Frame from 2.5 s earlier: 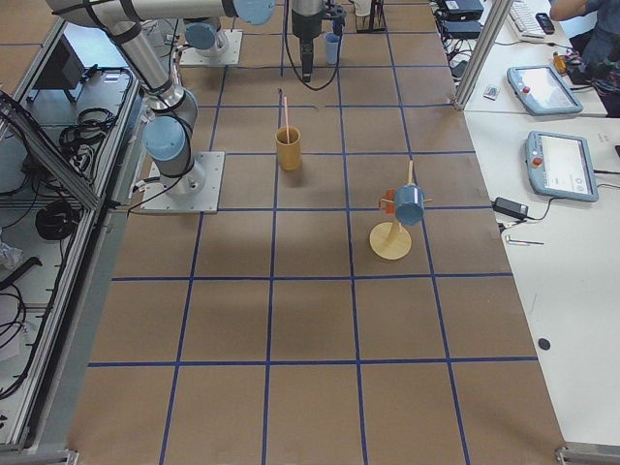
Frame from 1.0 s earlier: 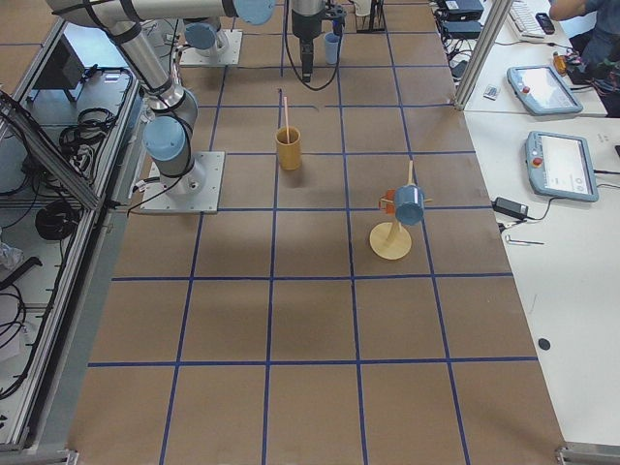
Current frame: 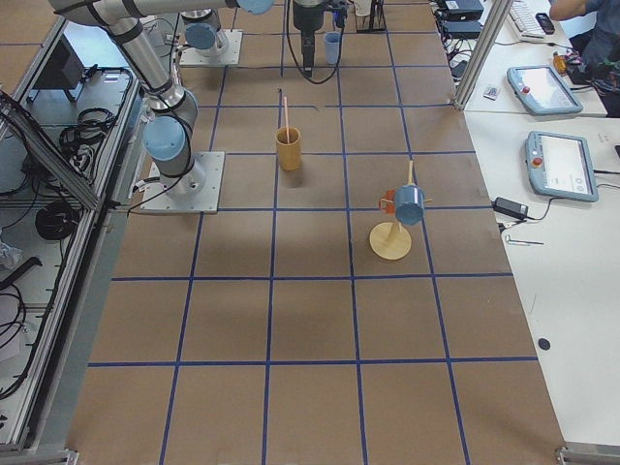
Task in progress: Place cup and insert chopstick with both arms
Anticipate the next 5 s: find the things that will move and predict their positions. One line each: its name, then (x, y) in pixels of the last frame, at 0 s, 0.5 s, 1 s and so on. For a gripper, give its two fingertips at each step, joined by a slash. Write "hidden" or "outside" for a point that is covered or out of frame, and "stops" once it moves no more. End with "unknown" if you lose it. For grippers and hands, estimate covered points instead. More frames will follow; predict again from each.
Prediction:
light blue cup: (332, 48) (332, 48) (332, 48) hidden (332, 48) (332, 48) (332, 48) (332, 48) (343, 53) (358, 58) (368, 68)
robot's left gripper: outside outside (330, 1)/(334, 10) (328, 16)/(332, 25) (328, 24)/(331, 32) (329, 32)/(333, 40) (328, 36)/(330, 44) (331, 40)/(331, 42) (341, 38)/(341, 38) (355, 47)/(356, 47) (368, 68)/(368, 69)
robot's right gripper: (307, 58)/(308, 76) (307, 66)/(305, 84) (308, 83)/(298, 100) (299, 103)/(284, 117) (301, 106)/(282, 116) (298, 107)/(278, 113) (293, 107)/(279, 111) (287, 107)/(278, 110) (286, 108)/(277, 111) (283, 109)/(280, 110) (284, 107)/(282, 107)

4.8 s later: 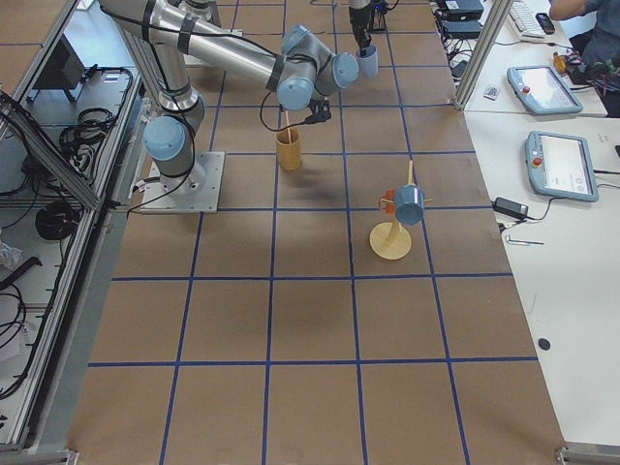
light blue cup: (367, 62) (368, 78) (369, 93) (371, 94) stops
pink chopstick: (289, 130) (288, 125) (288, 120) (295, 107) (302, 93) (310, 79) (335, 69) (359, 59) hidden hidden hidden
robot's left gripper: (366, 58)/(367, 58) (367, 79)/(367, 80) (365, 85)/(366, 86) (365, 83)/(367, 85) (367, 67)/(375, 78) (368, 34)/(375, 45) outside outside stops
robot's right gripper: (284, 108)/(282, 109) (283, 105)/(281, 105) (284, 96)/(281, 97) (288, 83)/(286, 83) (294, 70)/(291, 70) (306, 50)/(303, 51) (330, 32)/(327, 33) (358, 21)/(355, 22) (372, 26)/(369, 27) (375, 35)/(372, 35) (377, 36)/(374, 36)

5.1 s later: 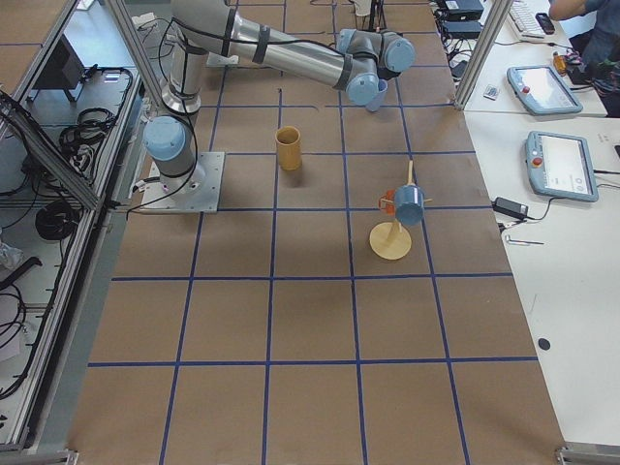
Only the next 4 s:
robot's right gripper: (377, 37)/(374, 37) (379, 41)/(375, 42) (389, 46)/(368, 49) (388, 46)/(365, 54) (371, 54)/(351, 69) (343, 67)/(333, 85) (325, 63)/(326, 82) (312, 65)/(314, 83) (317, 69)/(318, 87)

